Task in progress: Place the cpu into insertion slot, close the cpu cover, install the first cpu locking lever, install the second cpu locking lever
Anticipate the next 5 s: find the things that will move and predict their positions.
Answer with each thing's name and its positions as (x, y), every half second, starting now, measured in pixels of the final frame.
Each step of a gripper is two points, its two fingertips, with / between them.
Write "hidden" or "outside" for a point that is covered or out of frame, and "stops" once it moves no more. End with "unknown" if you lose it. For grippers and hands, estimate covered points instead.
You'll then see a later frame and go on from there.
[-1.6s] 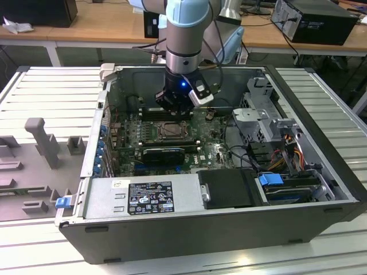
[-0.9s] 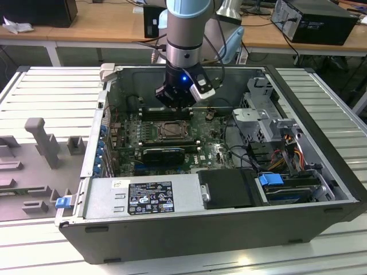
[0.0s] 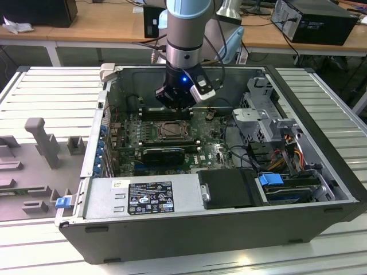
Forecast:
gripper: (178, 118)/(178, 118) (178, 117)/(178, 117) (178, 113)/(178, 113) (179, 117)/(179, 117) (180, 123)/(179, 123) (179, 130)/(179, 130) (178, 133)/(178, 133) (172, 134)/(172, 134) (169, 136)/(168, 137) (163, 137)/(163, 137) (162, 138)/(162, 138)

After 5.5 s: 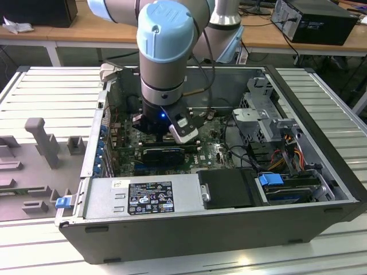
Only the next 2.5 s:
gripper: (160, 140)/(160, 140) (158, 140)/(158, 140) (158, 141)/(158, 141) (157, 140)/(157, 140) (156, 139)/(156, 139) (156, 132)/(156, 132)

